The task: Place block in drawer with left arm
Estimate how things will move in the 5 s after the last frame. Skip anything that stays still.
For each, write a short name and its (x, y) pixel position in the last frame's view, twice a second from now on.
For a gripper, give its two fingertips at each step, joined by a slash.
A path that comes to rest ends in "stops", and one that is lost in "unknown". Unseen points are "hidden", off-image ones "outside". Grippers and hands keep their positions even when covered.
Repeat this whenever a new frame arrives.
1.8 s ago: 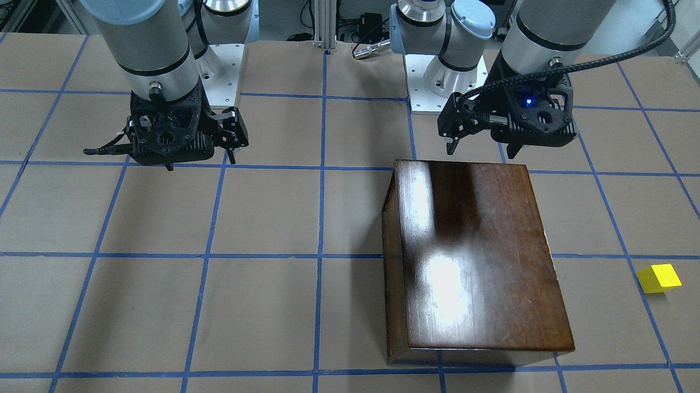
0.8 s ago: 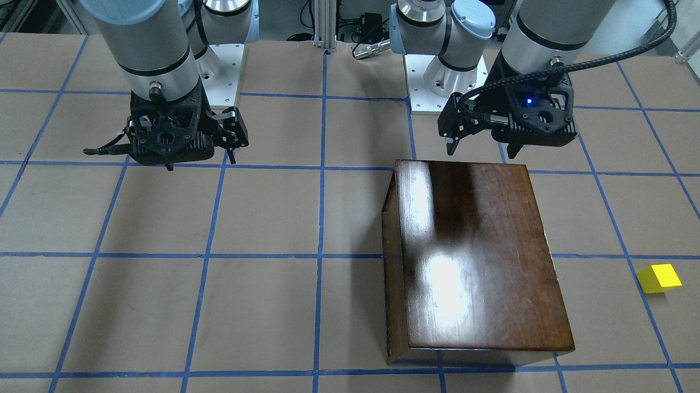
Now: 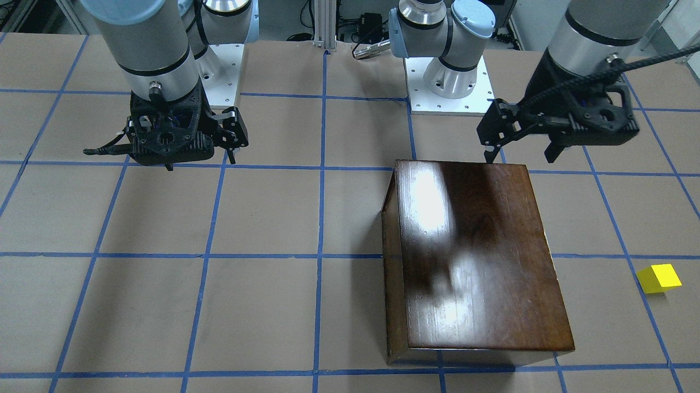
robot's left gripper: (548, 159)/(493, 160) (642, 153)/(596, 162) (684, 157)/(643, 161) (655, 212)/(623, 210) (620, 249)/(591, 242) (596, 261)/(567, 249) (577, 268)/(548, 254) (569, 272)/(541, 258) (567, 275)/(539, 262) (578, 273)/(551, 261) (608, 262)/(583, 254)

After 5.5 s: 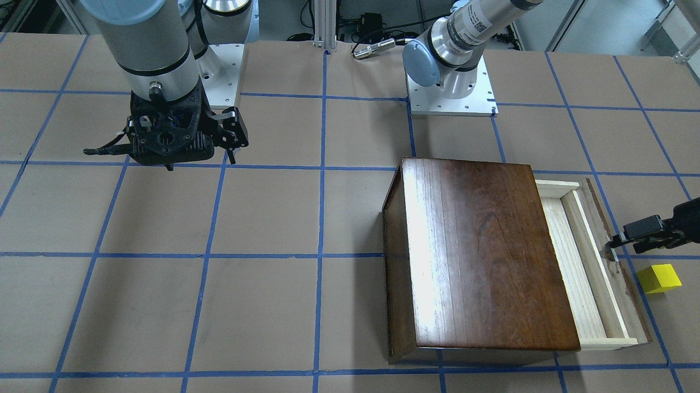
robot's left gripper: (632, 250)/(609, 244) (643, 246)/(618, 240) (678, 225)/(645, 221) outside/(663, 171) (685, 131)/(642, 125) (614, 130)/(566, 129) (529, 147)/(477, 148) (518, 158)/(465, 160) (523, 157)/(469, 158) (590, 152)/(535, 151) (687, 147)/(634, 140)

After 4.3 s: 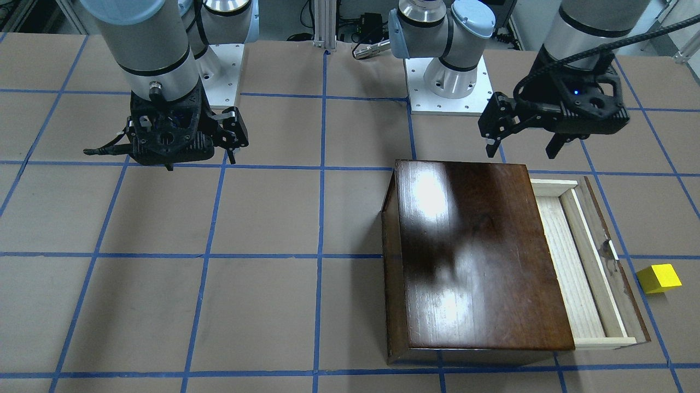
robot's left gripper: (550, 155)/(495, 154) (656, 146)/(602, 143) outside/(660, 146) outside/(673, 169) outside/(681, 197) outside/(684, 223) (696, 279)/(671, 242) (683, 288)/(662, 251) (674, 297)/(652, 261) (668, 300)/(647, 264) (667, 300)/(646, 265)

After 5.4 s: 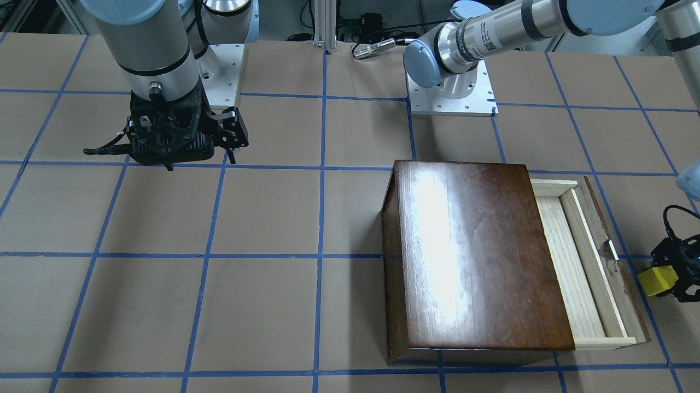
yellow block: (658, 281) (658, 281) (658, 281) (663, 272) (673, 253) (682, 235) (649, 242) (615, 249) (582, 256) stops
robot's left gripper: (660, 296)/(646, 271) (658, 295)/(646, 275) (658, 296)/(646, 275) (659, 296)/(647, 275) (675, 288)/(662, 266) (687, 254)/(672, 229) (632, 257)/(619, 231) (589, 272)/(579, 247) (581, 274)/(572, 249) (601, 254)/(582, 210) (604, 185)/(576, 141)

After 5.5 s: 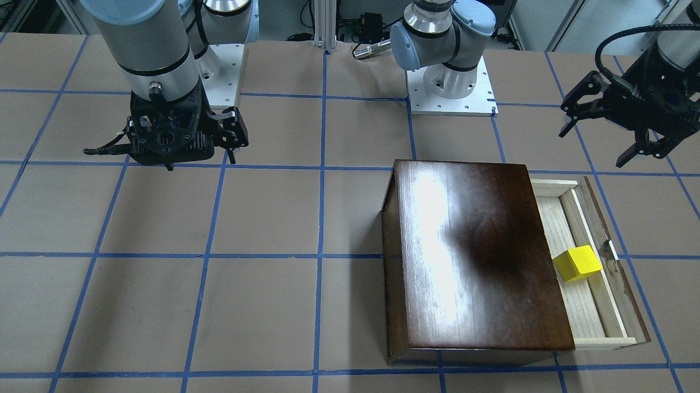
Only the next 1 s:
robot's left gripper: (613, 163)/(562, 135) (552, 166)/(498, 160) (498, 165)/(444, 163)

